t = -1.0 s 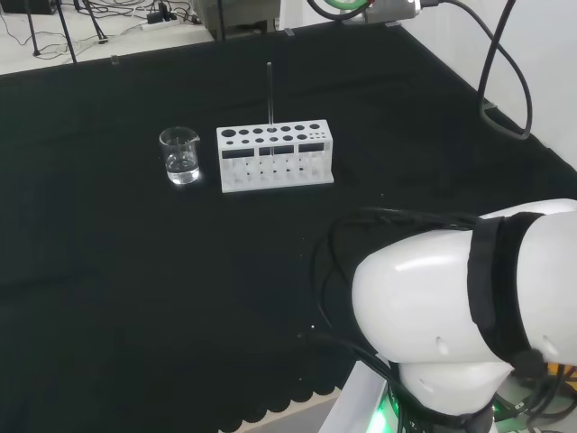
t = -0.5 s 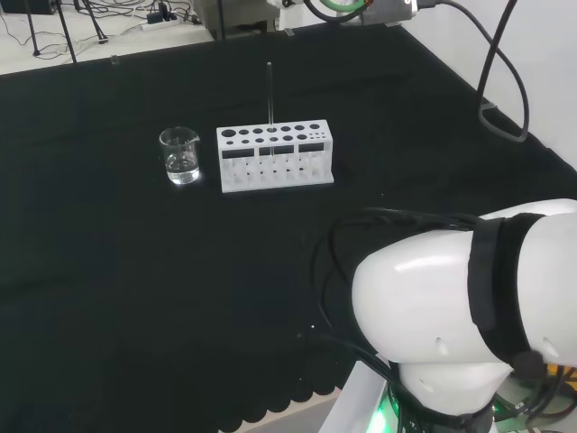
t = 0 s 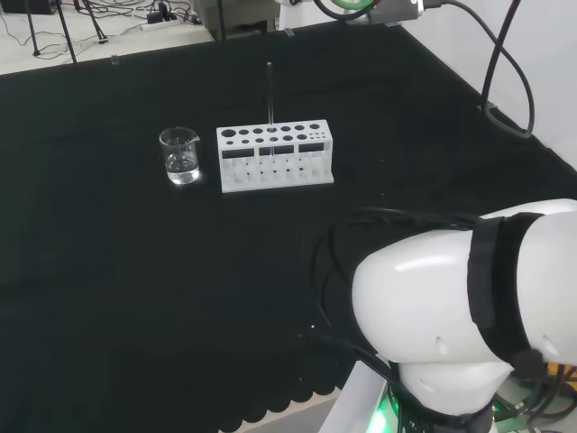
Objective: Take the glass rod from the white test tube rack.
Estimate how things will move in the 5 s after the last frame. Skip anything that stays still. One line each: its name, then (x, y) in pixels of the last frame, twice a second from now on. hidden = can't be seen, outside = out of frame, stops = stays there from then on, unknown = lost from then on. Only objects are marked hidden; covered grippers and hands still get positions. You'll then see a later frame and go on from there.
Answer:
robot's hand: outside outside outside outside outside outside outside (259, 23) (260, 36) (282, 60) (286, 71)

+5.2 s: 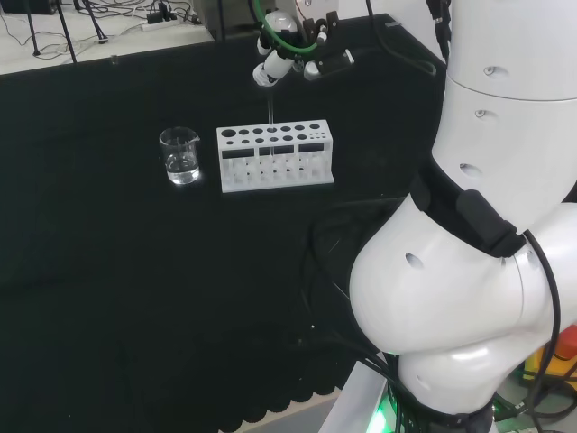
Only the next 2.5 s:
clear glass rod: (271, 116) (271, 116) (271, 116) (270, 116) (271, 101) (268, 57)
robot's hand: (287, 72) (284, 80) (286, 83) (275, 79) (273, 67) (288, 17)

